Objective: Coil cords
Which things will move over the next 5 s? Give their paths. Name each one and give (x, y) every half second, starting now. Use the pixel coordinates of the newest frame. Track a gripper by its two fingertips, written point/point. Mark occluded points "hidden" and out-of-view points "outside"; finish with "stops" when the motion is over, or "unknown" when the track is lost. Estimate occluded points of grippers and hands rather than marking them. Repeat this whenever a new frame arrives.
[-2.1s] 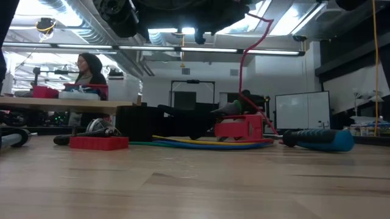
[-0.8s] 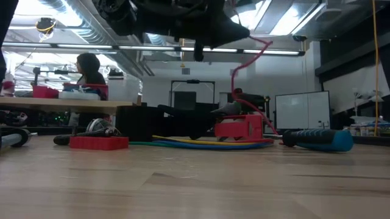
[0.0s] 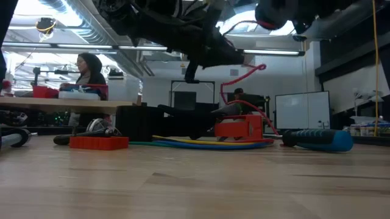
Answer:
red cord: (245, 85) (239, 88) (232, 90) (224, 91) (224, 90) (227, 86) (232, 83) (232, 82) (230, 79) (228, 76) (225, 82)
black spool: (272, 13) (269, 42) (262, 64) (250, 75) (243, 78) (237, 75) (232, 72) (219, 63) (214, 44) (209, 26) (209, 20)
robot's left gripper: (241, 61)/(241, 61) (226, 50)/(226, 50) (212, 75)/(212, 75) (214, 72)/(214, 72) (214, 68)/(214, 68) (216, 60)/(216, 60) (221, 50)/(221, 50) (225, 43)/(225, 43) (229, 35)/(229, 35) (225, 52)/(225, 52) (218, 67)/(218, 67)
robot's right gripper: (279, 20)/(279, 20) (281, 50)/(281, 50) (272, 76)/(272, 76) (258, 81)/(258, 82) (254, 88)/(254, 88) (246, 79)/(246, 79) (240, 76)/(240, 76) (228, 65)/(228, 65) (226, 50)/(226, 50) (219, 27)/(219, 28) (218, 25)/(218, 25)

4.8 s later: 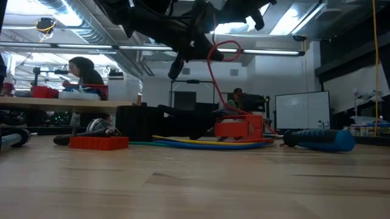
red cord: (227, 77) (223, 86) (222, 91) (229, 92) (244, 96) (260, 101) (259, 78) (260, 63) (263, 69) (262, 70) (257, 67)
black spool: (205, 17) (217, 27) (233, 41) (242, 49) (253, 55) (263, 60) (250, 29) (237, 3) (234, 1) hidden hidden
robot's left gripper: (222, 59)/(222, 59) (209, 75)/(209, 75) (203, 80)/(203, 80) (210, 70)/(210, 70) (213, 68)/(215, 67) (204, 77)/(210, 74) (208, 81)/(211, 76) (228, 48)/(231, 42) (234, 34)/(236, 28) (245, 39)/(251, 29) (248, 34)/(254, 24)
robot's right gripper: (214, 21)/(214, 21) (226, 26)/(226, 26) (245, 46)/(245, 47) (255, 55)/(255, 55) (261, 59)/(261, 59) (274, 65)/(274, 65) (258, 41)/(258, 41) outside outside outside outside

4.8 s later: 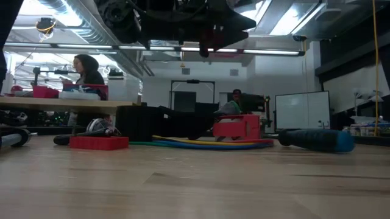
red cord: (261, 67) (251, 68) (241, 69) (234, 70) (231, 68) (211, 65) (192, 46) (200, 45) (206, 44) (206, 38) (206, 34)
black spool: hidden hidden hidden hidden hidden hidden (292, 1) (271, 31) (253, 51) (240, 59) (231, 67)
robot's left gripper: (247, 35)/(254, 25) (250, 33)/(255, 25) (250, 54)/(250, 54) (245, 66)/(245, 66) (239, 80)/(239, 80) (206, 85)/(206, 85) (176, 66)/(176, 66) (178, 51)/(178, 51) (189, 26)/(189, 26) outside outside
robot's right gripper: outside outside outside outside outside outside outside (283, 39)/(283, 39) (255, 71)/(255, 72) (229, 60)/(229, 60) (245, 73)/(245, 73)

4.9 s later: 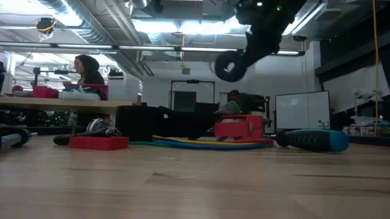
red cord: (206, 33) (206, 37) (205, 41) (205, 41) (202, 38) (198, 71) (217, 113) (205, 106) (220, 100) (235, 94) (243, 97)
black spool: (230, 66) (233, 69) (236, 72) (237, 70) (236, 53) (243, 44) (236, 33) (214, 8) stops
robot's left gripper: outside outside outside outside outside (170, 21)/(174, 11) (158, 50)/(165, 44) (194, 42)/(202, 35) (199, 51)/(207, 46) (199, 51)/(207, 45) (202, 50)/(210, 43)
robot's right gripper: (242, 71)/(242, 71) (244, 75)/(244, 75) (246, 77)/(247, 77) (246, 70)/(246, 70) (245, 53)/(245, 53) (252, 46)/(252, 46) (247, 39)/(247, 40) (215, 1)/(215, 2) outside (219, 7)/(219, 7) (223, 18)/(223, 18)

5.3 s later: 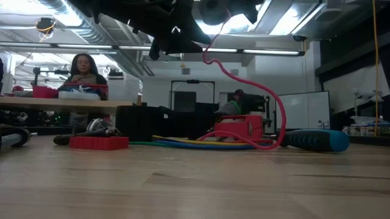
red cord: (246, 99) (245, 98) (239, 95) (234, 93) (236, 96) (238, 100) (240, 97) (237, 96) (230, 97) (235, 96) (250, 89)
black spool: (214, 10) (212, 6) (224, 21) (231, 36) (223, 54) (215, 72) (199, 62) (188, 41) (192, 28) (193, 21) (195, 14)
robot's left gripper: (202, 50)/(210, 43) (203, 50)/(209, 44) (195, 67)/(195, 67) (191, 55)/(191, 55) (190, 60)/(190, 60) (194, 56)/(194, 55) (202, 43)/(202, 43) (195, 50)/(195, 50) (185, 54)/(186, 54) (186, 58)/(193, 53) (190, 51)/(196, 46)
robot's right gripper: (222, 15)/(222, 15) (219, 11)/(219, 11) (231, 19)/(231, 19) (241, 47)/(241, 48) (237, 61)/(237, 61) (225, 74)/(225, 74) (205, 62)/(205, 62) (194, 43)/(194, 43) (202, 32)/(202, 32) (204, 25)/(205, 25) (205, 21)/(206, 22)

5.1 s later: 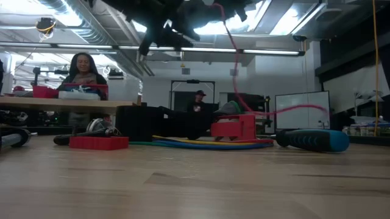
red cord: (253, 88) (221, 80) (219, 82) (218, 82) (218, 81) (218, 80) (213, 80) (206, 79) (211, 76) (212, 77) (214, 83)
black spool: (195, 12) (200, 5) (210, 5) (212, 5) (214, 4) (216, 4) (225, 10) (235, 21) (232, 40) (219, 42) (214, 53)
robot's left gripper: (193, 46)/(199, 41) (213, 54)/(218, 49) (215, 56)/(221, 52) (214, 58)/(220, 54) (216, 56)/(217, 56) (217, 56)/(217, 56) (201, 65)/(201, 65) (191, 55)/(191, 55) (200, 37)/(200, 37) (201, 39)/(201, 39) (198, 47)/(198, 47)
robot's right gripper: (204, 19)/(204, 19) (202, 8)/(202, 8) (202, 5)/(202, 6) (200, 1)/(200, 1) outside outside (228, 13)/(228, 13) (245, 26)/(245, 26) (241, 46)/(241, 46) (229, 48)/(229, 48) (225, 59)/(225, 59)

